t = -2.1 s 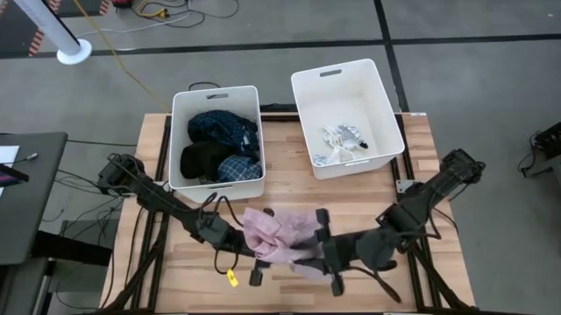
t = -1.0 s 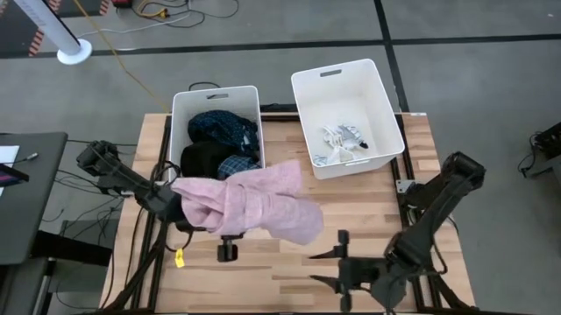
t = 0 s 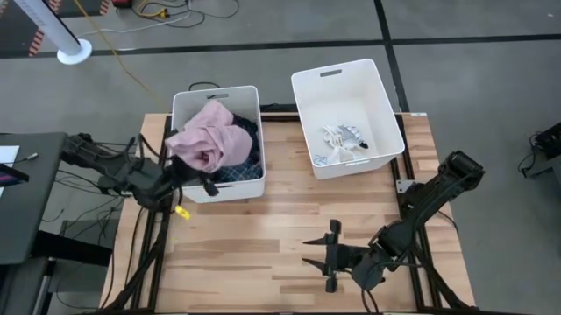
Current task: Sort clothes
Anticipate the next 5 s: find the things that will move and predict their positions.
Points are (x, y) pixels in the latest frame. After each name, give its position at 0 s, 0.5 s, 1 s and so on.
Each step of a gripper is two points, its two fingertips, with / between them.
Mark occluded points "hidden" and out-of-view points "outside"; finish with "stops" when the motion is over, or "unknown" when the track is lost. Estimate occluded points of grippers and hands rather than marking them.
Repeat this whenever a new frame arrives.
pink garment: (209, 139) (216, 116) (220, 112) (229, 120) (227, 130) (227, 137) (228, 141) (231, 142) (233, 143) stops
robot's left gripper: (223, 141)/(227, 149) (227, 119)/(231, 125) (231, 116)/(234, 123) (231, 126)/(230, 132) (227, 133)/(225, 139) (222, 141)/(218, 148) (219, 141)/(213, 153) (210, 135)/(205, 150) (221, 139)/(220, 152) (228, 148)/(229, 156) (229, 154)/(230, 161)

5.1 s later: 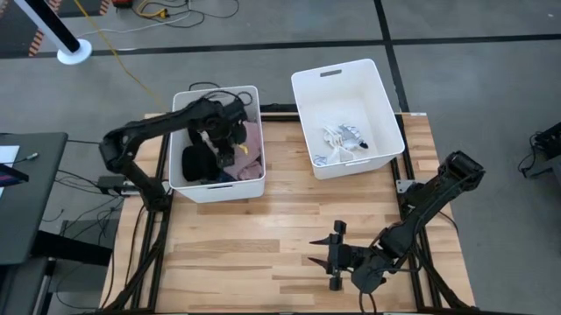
white plastic bin: (347, 119) (347, 119) (347, 119) (347, 119) (347, 119) (347, 119) (347, 119) (347, 119) (347, 119) (349, 124) (351, 130)
robot's left gripper: (229, 151)/(230, 158) (229, 126)/(231, 136) (237, 133)/(238, 144) (241, 165)/(239, 177) (231, 192)/(229, 206) (217, 212)/(216, 226) (208, 214)/(208, 227) (213, 219)/(212, 232) (220, 232)/(217, 244) (223, 249)/(219, 261) (224, 254)/(220, 265)
robot's right gripper: (308, 257)/(310, 242) (308, 257)/(310, 242) (309, 257)/(310, 242) (315, 259)/(315, 242) (326, 252)/(325, 234) (336, 247)/(335, 228) (346, 236)/(345, 218) (331, 200)/(332, 184) (332, 175)/(335, 161) (333, 169)/(336, 157) (323, 175)/(323, 174)

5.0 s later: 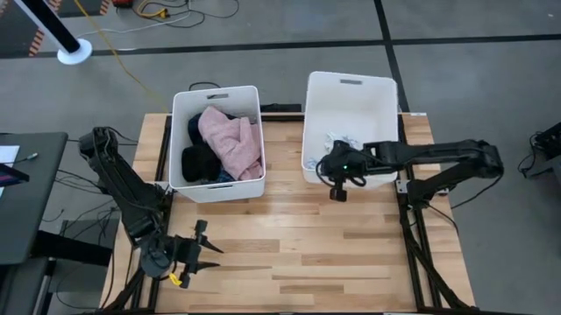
robot's left gripper: (224, 254)/(220, 265) (223, 254)/(220, 265) (225, 245)/(223, 256) (224, 228)/(223, 239) (220, 219)/(218, 230) (222, 215)/(220, 226) (222, 207)/(220, 218) (218, 215)/(215, 225) (204, 243)/(196, 252) (205, 239)/(199, 248) (208, 233)/(203, 243)
robot's right gripper: (323, 175)/(323, 174) (322, 181)/(322, 177) (322, 192)/(322, 173) (344, 221)/(340, 199) (341, 237)/(336, 216) (339, 235)/(335, 216) (340, 235)/(336, 217) (340, 226)/(338, 210) (354, 245)/(347, 230) (357, 247)/(350, 233) (356, 245)/(350, 234)

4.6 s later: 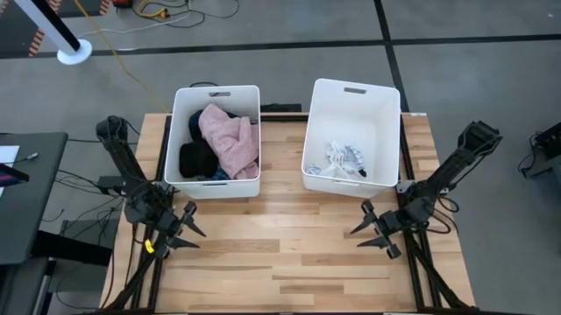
robot's left gripper: (206, 237)/(201, 247) (208, 233)/(204, 243) (210, 228)/(206, 239) stops
robot's right gripper: (357, 247)/(350, 234) (353, 242)/(348, 231) (343, 226)/(341, 215) stops

